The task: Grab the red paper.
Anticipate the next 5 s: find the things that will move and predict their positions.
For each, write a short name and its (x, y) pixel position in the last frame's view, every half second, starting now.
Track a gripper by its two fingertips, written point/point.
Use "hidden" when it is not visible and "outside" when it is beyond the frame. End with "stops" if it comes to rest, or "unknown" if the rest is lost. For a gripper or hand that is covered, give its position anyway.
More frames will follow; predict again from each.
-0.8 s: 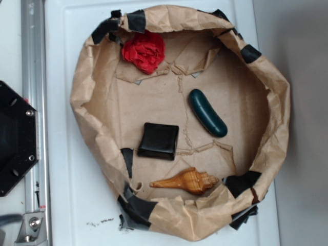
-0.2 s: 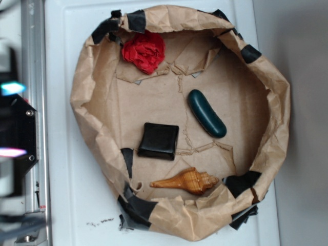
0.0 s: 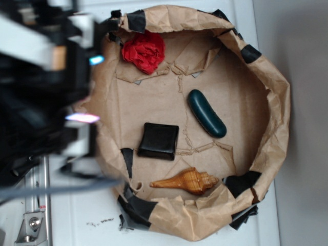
red crumpled paper: (144, 52) hidden hidden (144, 52) (144, 52) (144, 50) (145, 48) (146, 48) (146, 49) (145, 48) (158, 57)
black robot gripper: (97, 60)/(87, 118) (145, 58)/(129, 111) (165, 51)/(143, 97) (158, 37)/(133, 73) (162, 37)/(138, 70) (159, 35)/(136, 67) (158, 35)/(135, 66) (158, 36)/(135, 67) (156, 39)/(137, 65) (152, 42)/(140, 59) (165, 51)/(153, 68)

